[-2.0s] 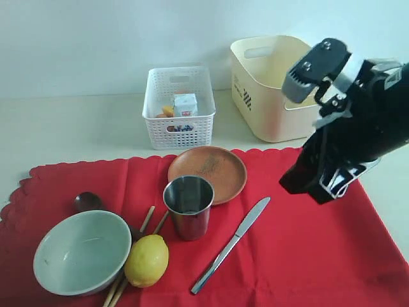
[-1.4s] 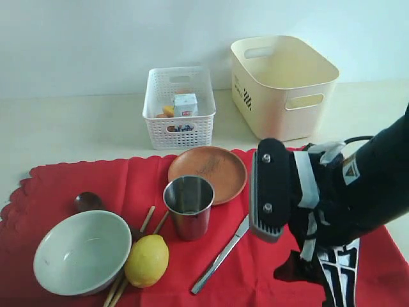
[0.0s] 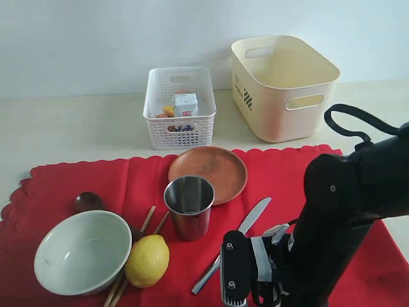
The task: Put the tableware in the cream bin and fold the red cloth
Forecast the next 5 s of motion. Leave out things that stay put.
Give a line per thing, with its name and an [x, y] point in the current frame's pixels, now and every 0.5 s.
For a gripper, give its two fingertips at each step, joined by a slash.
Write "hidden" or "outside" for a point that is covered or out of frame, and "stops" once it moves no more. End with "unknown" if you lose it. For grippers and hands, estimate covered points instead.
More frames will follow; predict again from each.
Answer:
red sausage: hidden hidden [240, 203] [226, 70] [204, 51] [197, 65] [194, 72] [198, 99] [201, 107] stops
robot's right gripper: outside outside [256, 226]/[261, 201] [231, 75]/[246, 62] [210, 64]/[222, 55] [191, 80]/[202, 73] [192, 84]/[202, 77] [186, 87]/[205, 74] [190, 76]/[211, 66] [206, 124]/[228, 114] [177, 168]/[201, 138]

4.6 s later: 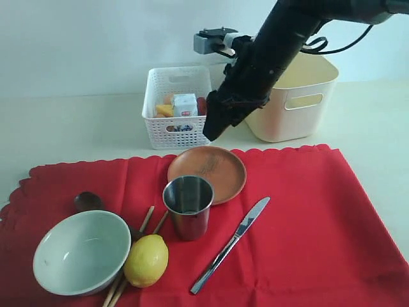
yellow lemon: [146, 260] [146, 260] [146, 260] [146, 260] [146, 260] [140, 238] hidden [241, 50] [228, 54] [205, 61] [198, 72]
robot's right gripper: [206, 136]/[229, 123] [154, 203]/[180, 165] [138, 288]/[156, 233] [140, 286]/[155, 230] [136, 291]/[152, 239] [133, 281]/[153, 234] [139, 98]/[182, 60] [214, 48]/[252, 28] [201, 58]/[227, 47] [191, 65]/[212, 56] [188, 79]/[208, 71]

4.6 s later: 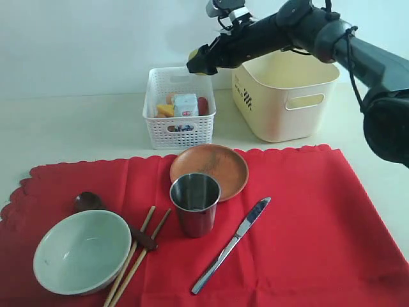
yellow lemon: [201, 62] [197, 74] [194, 86] [188, 94] [179, 96] [169, 98] stops
robot's right gripper: [189, 67]/[211, 58] [188, 79]/[208, 71] [186, 83]/[206, 71] [189, 73]/[211, 58] [207, 50]/[232, 38] [222, 68]/[248, 61] [262, 98]/[291, 84] [261, 144]/[291, 126] [200, 187]/[231, 166] [195, 191]/[222, 173] [203, 194]/[217, 185]

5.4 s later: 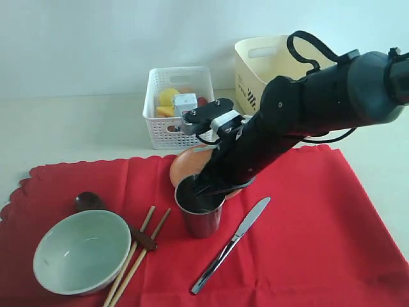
steel cup: [200, 206] [197, 158] [247, 80] [311, 27] [297, 52] [286, 76] [284, 91] [283, 96] [280, 99] stops
cream plastic bin: [288, 88] [288, 88] [288, 88] [288, 88] [288, 88] [288, 88] [288, 88] [286, 88] [281, 89] stops
robot's right gripper: [207, 190]/[210, 188] [204, 142]/[208, 140] [258, 49]/[263, 47] [326, 6]/[331, 5] [307, 11]/[312, 10] [295, 72]/[298, 71] [290, 90]/[293, 90] [274, 88]/[299, 85] [269, 84]/[296, 82] [272, 48]/[306, 48] [254, 52]/[287, 52]

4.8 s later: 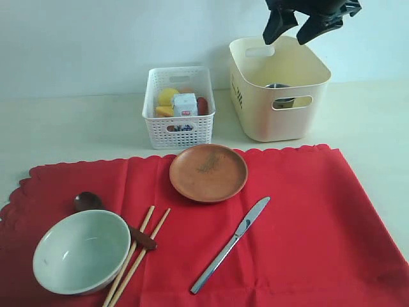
pale green bowl: [82, 253] [82, 253] [82, 253] [82, 253] [82, 253] [82, 253] [82, 253] [84, 251] [79, 233] [101, 164] [186, 75]
robot's right gripper: [264, 40]/[296, 41] [258, 91]/[293, 88] [221, 152]/[258, 140] [169, 184]/[210, 166] [151, 205]/[193, 182] [131, 211]/[171, 190] [97, 227]/[134, 200] [106, 236]/[132, 216] [110, 216]/[114, 213] [109, 136]/[113, 133] [221, 43]/[225, 41]

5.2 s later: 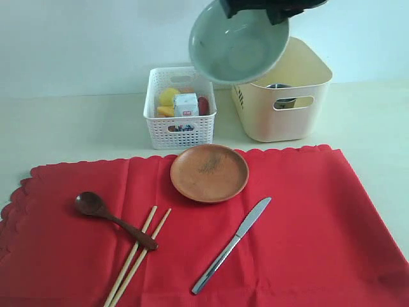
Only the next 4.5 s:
pale green bowl: [239, 39] [263, 23] [263, 33] [261, 49] [262, 67] [263, 81] [263, 86] stops
robot's right gripper: [272, 15]/[277, 14] [323, 5]/[327, 4] [288, 23]/[291, 22] [283, 38]/[285, 37] [281, 51]/[288, 49] [278, 28]/[308, 20] [255, 29]/[283, 31] [241, 111]/[269, 108] [232, 150]/[257, 149] [238, 159]/[259, 162]

